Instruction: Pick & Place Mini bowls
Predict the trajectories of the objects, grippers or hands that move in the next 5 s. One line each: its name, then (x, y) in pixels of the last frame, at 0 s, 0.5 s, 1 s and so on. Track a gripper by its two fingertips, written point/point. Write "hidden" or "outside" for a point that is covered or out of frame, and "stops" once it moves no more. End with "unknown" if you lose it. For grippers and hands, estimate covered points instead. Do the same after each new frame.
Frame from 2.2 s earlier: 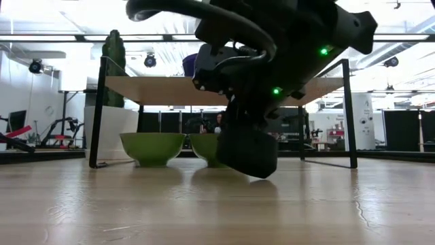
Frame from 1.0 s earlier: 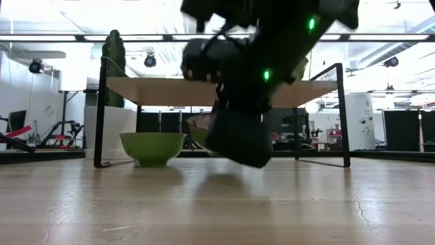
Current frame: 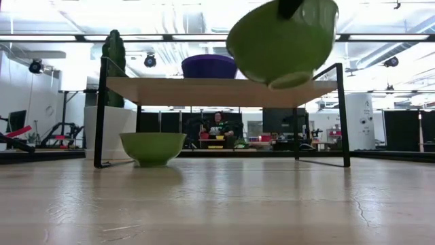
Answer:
green mini bowl: (282, 42) (269, 7) (264, 3) (263, 8) (267, 15) (279, 28) (292, 40) (286, 41) (277, 38) (278, 48) (277, 52)
robot's right gripper: (284, 19)/(283, 20) outside outside outside outside (253, 22)/(253, 22) (278, 36)/(278, 36) (275, 29)/(275, 29) (267, 30)/(267, 30) (268, 40)/(268, 40) (268, 46)/(268, 46)

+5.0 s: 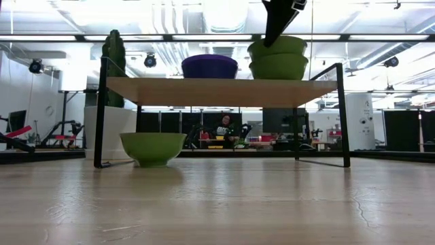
green mini bowl: (277, 52) (276, 54) (275, 56) (275, 57) (275, 58) (275, 58) (275, 60) stops
robot's right gripper: (268, 46)/(268, 46) (269, 51)/(269, 51) (264, 51)/(265, 50) (260, 41)/(263, 40) (264, 38)/(266, 36) (269, 43)/(271, 41) (270, 46)/(272, 44) (272, 46)/(274, 44) (287, 49)/(289, 46) (287, 48)/(289, 45) (268, 18)/(267, 18)

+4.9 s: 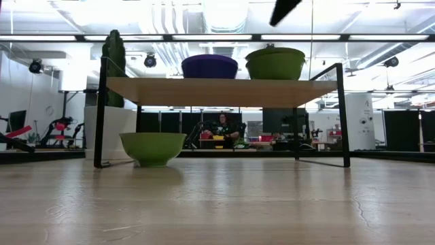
robot's left gripper: outside outside outside (119, 95)/(111, 102) (129, 120)/(124, 129) (138, 118)/(135, 127) (140, 122)/(137, 131) (146, 132)/(143, 142) (147, 133)/(144, 143) (144, 141)/(144, 143) (147, 143)/(147, 144)
robot's right gripper: (273, 27)/(274, 26) outside (315, 2)/(308, 5) outside outside outside outside outside outside stops

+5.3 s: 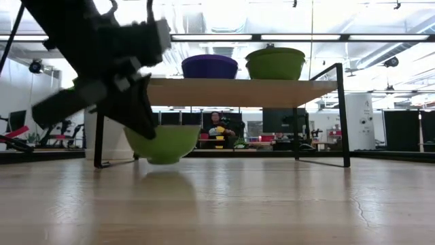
green mini bowl: (162, 143) (173, 114) (184, 80) (196, 35) (209, 0) (225, 0) (238, 2) (240, 9) (248, 2) hidden hidden
robot's left gripper: (152, 137)/(152, 137) (157, 100)/(157, 100) (143, 60)/(143, 60) outside outside outside outside outside outside outside outside

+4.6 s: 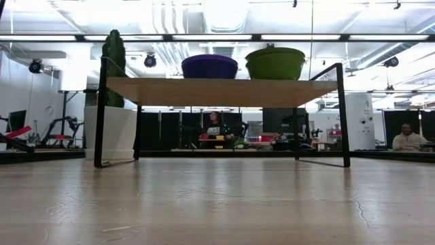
green mini bowl: hidden hidden (271, 22) (272, 27) (275, 37) (278, 48) (278, 51) stops
robot's right gripper: outside outside outside (276, 22)/(276, 22) (282, 32)/(282, 32) (290, 47)/(290, 47) (288, 44)/(286, 44) (285, 35)/(281, 35) (284, 38)/(281, 37) stops

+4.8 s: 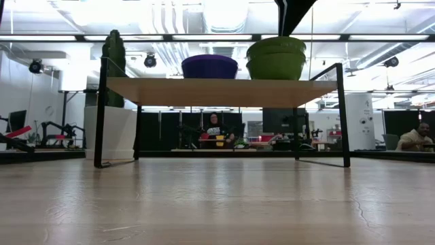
robot's right gripper: (285, 38)/(282, 37) (286, 42)/(283, 41) (287, 46)/(285, 43) (308, 45)/(306, 41) (303, 42)/(301, 38) (303, 44)/(301, 41) (303, 45)/(302, 43) (303, 46)/(302, 44) (301, 34)/(300, 32) (300, 3)/(300, 3) outside

